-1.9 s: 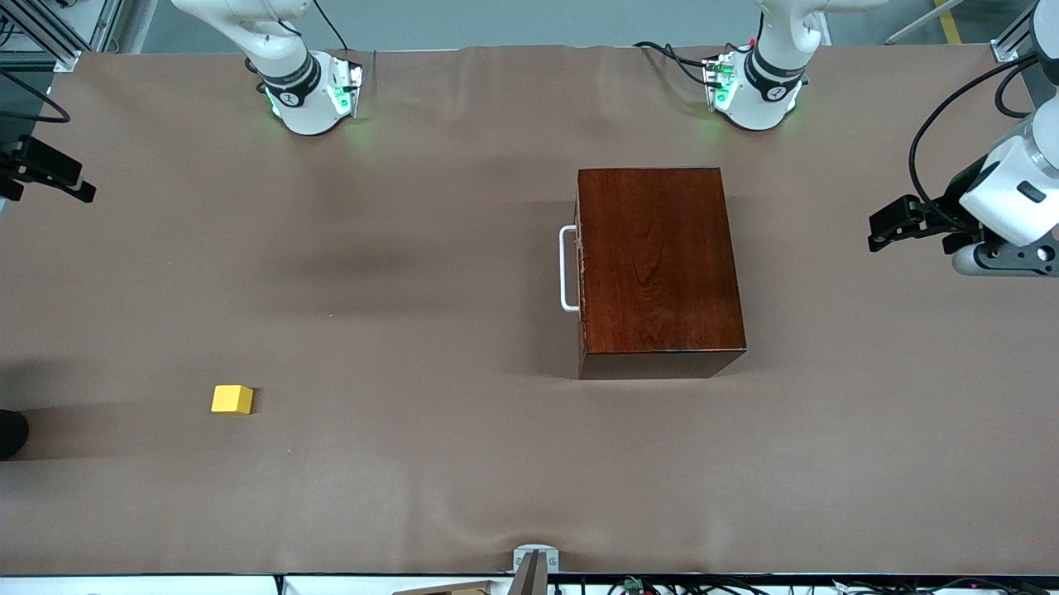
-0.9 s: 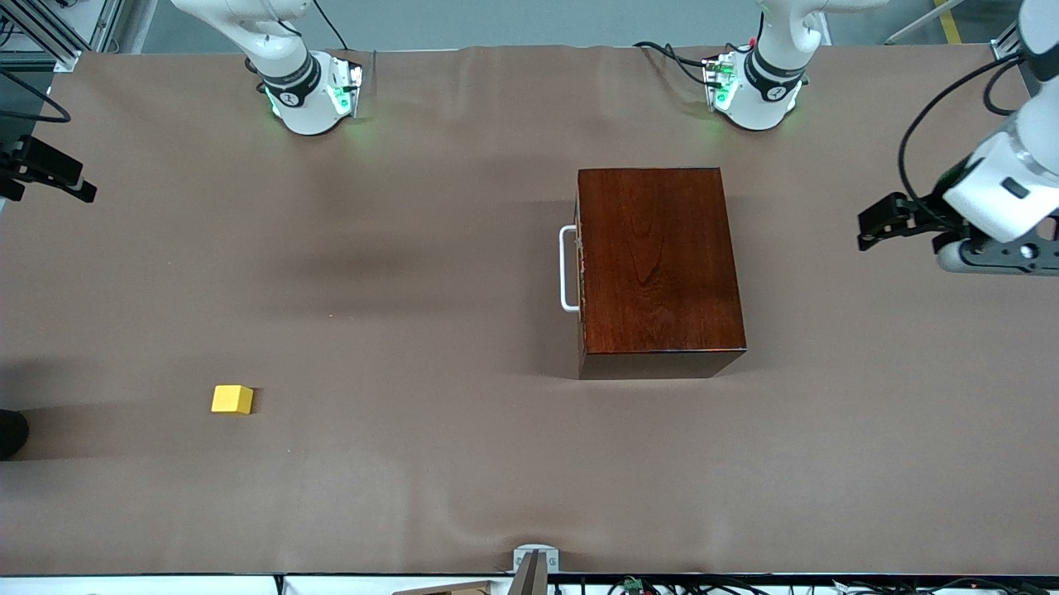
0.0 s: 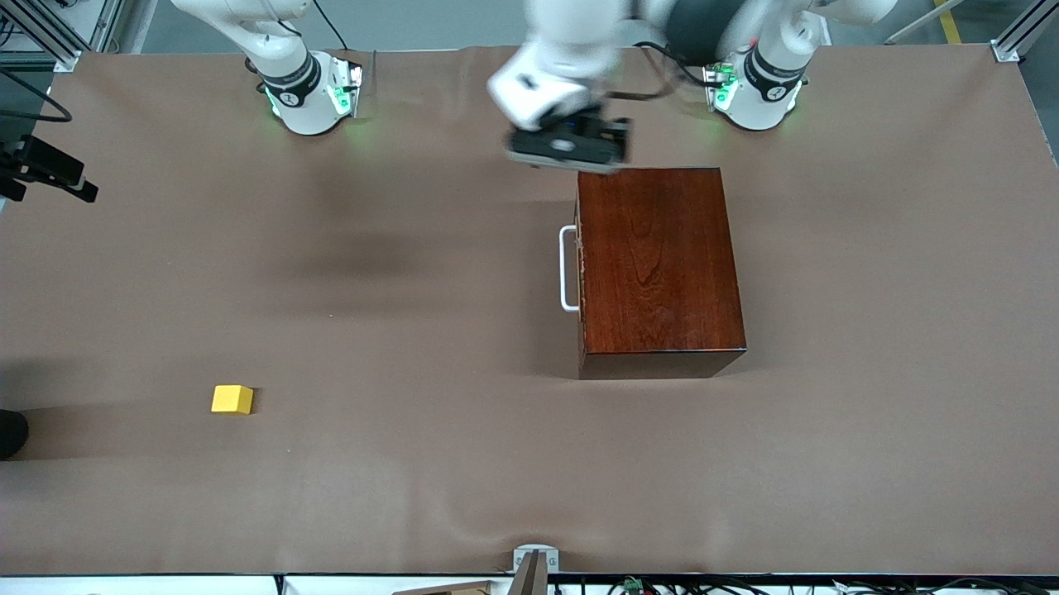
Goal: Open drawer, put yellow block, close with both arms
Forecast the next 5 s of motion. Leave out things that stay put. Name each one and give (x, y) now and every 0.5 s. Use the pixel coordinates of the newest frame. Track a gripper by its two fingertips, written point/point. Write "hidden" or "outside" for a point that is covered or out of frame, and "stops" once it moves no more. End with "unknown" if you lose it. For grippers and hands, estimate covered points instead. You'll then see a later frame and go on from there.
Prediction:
wooden drawer with white handle: (650, 269) (650, 269) (650, 269) (650, 269) (650, 269) (650, 269) (649, 269) (640, 269) (621, 269) (604, 269) (590, 269)
robot's left gripper: (542, 164)/(603, 173) (503, 198)/(553, 203) (522, 248)/(569, 249) (515, 259)/(561, 259) (517, 265)/(563, 261) (521, 269)/(566, 264) (523, 270)/(567, 265) (510, 275)/(555, 270) (484, 273)/(530, 270) (470, 271)/(516, 269) (453, 269)/(500, 268)
robot's right gripper: (27, 196)/(94, 196) (27, 197)/(94, 198) (61, 244)/(122, 246) (114, 303)/(170, 303) (144, 336)/(196, 337) (158, 365)/(208, 366) (180, 383)/(227, 383) (188, 387)/(234, 388) (202, 392)/(246, 393) (206, 402)/(250, 403) (210, 407)/(244, 407)

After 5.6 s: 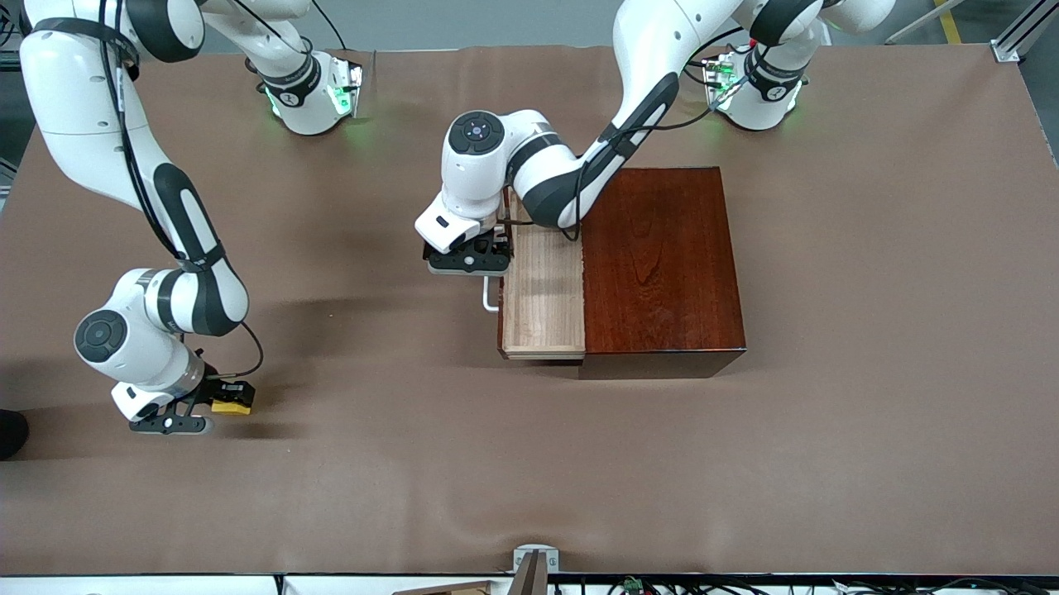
yellow block: (232, 400) (229, 403) (218, 395) (248, 395) (341, 365) (421, 326) (497, 285) (524, 279) (535, 282) stops
robot's left gripper: (441, 267)/(488, 268) (444, 265)/(492, 265) (480, 248)/(537, 241) (663, 220)/(731, 210) (828, 234)/(897, 228) (854, 242)/(922, 243) stops
robot's right gripper: (214, 402)/(246, 403) (217, 403)/(243, 404) (207, 398)/(234, 393) (223, 404)/(252, 388) (330, 378)/(352, 352) (421, 336)/(435, 306) (493, 296)/(500, 265) (520, 293)/(520, 264) (535, 291)/(535, 264) (540, 299)/(539, 273) (539, 300)/(540, 274)

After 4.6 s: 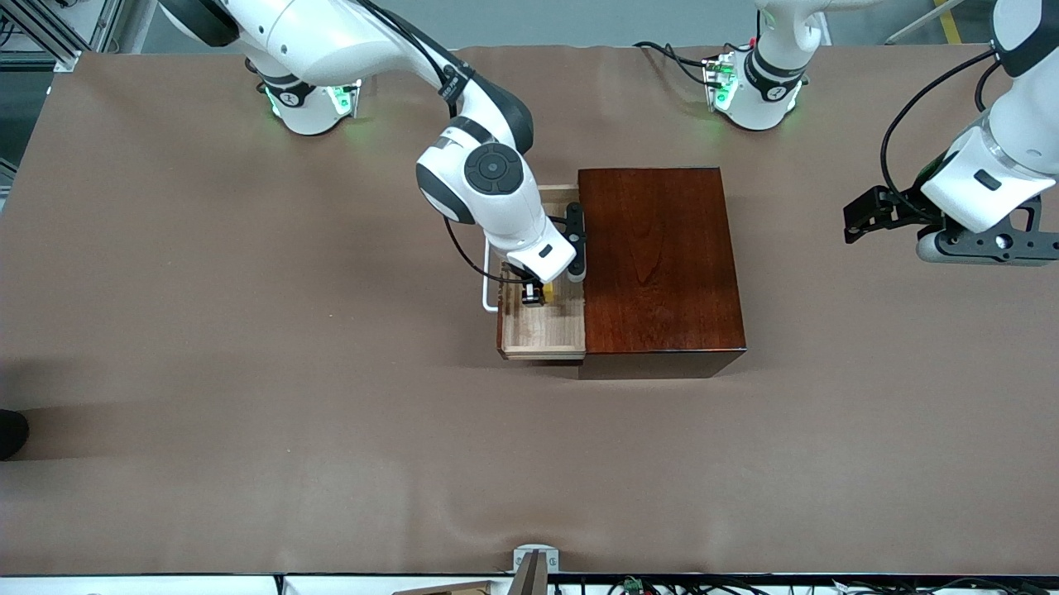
robot's left gripper: (850, 238)/(918, 241) (850, 238)/(918, 241) (851, 238)/(918, 241) (845, 238)/(913, 241) (808, 226)/(876, 236) (707, 179)/(775, 204) (565, 112)/(615, 151) (469, 173)/(488, 222) (470, 235)/(474, 281) (486, 250)/(487, 295) (508, 248)/(506, 292)
robot's right gripper: (539, 299)/(539, 273) (539, 302)/(540, 272) (535, 304)/(540, 259) (510, 287)/(527, 242) (414, 334)/(449, 288) (293, 352)/(343, 310) (189, 344)/(246, 311) (104, 305)/(167, 280) (48, 265)/(114, 249) (50, 220)/(114, 215) (48, 208)/(111, 210)

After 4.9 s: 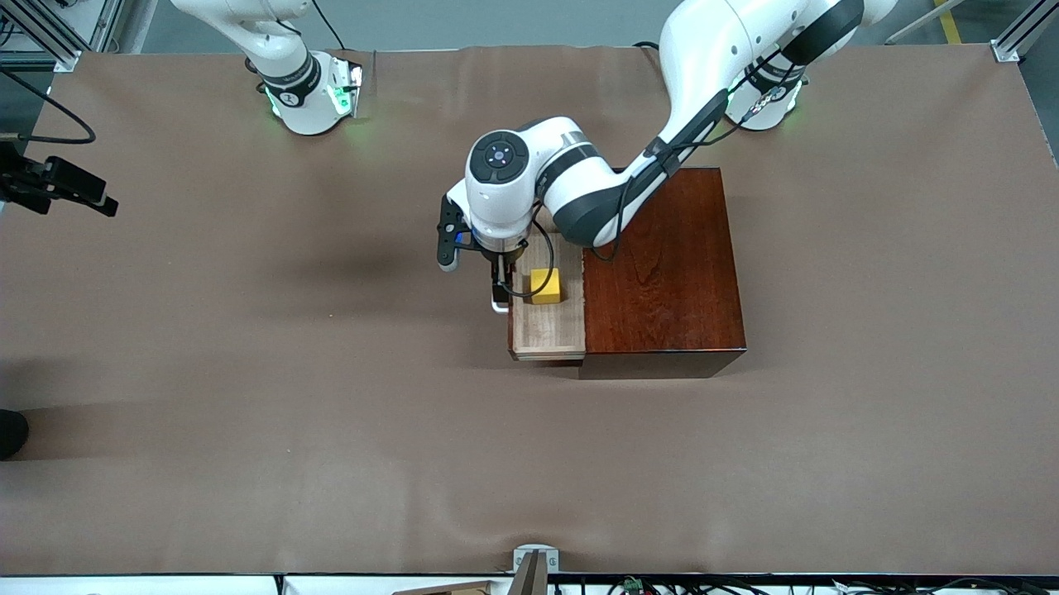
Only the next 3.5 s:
wooden drawer with white handle: (582, 269) (639, 269) (644, 269) stops
robot's left gripper: (503, 249)/(502, 293) (559, 244)/(559, 290) (576, 243)/(578, 289) (527, 244)/(551, 283) (583, 220)/(645, 237) (737, 212)/(811, 206) (849, 232)/(920, 237) (863, 210)/(931, 215)
robot's right gripper: (51, 208)/(113, 211) (37, 202)/(103, 206) (37, 201)/(103, 205) (25, 182)/(89, 186) (1, 155)/(70, 159) (38, 179)/(102, 182) (54, 204)/(117, 205) (60, 215)/(123, 215)

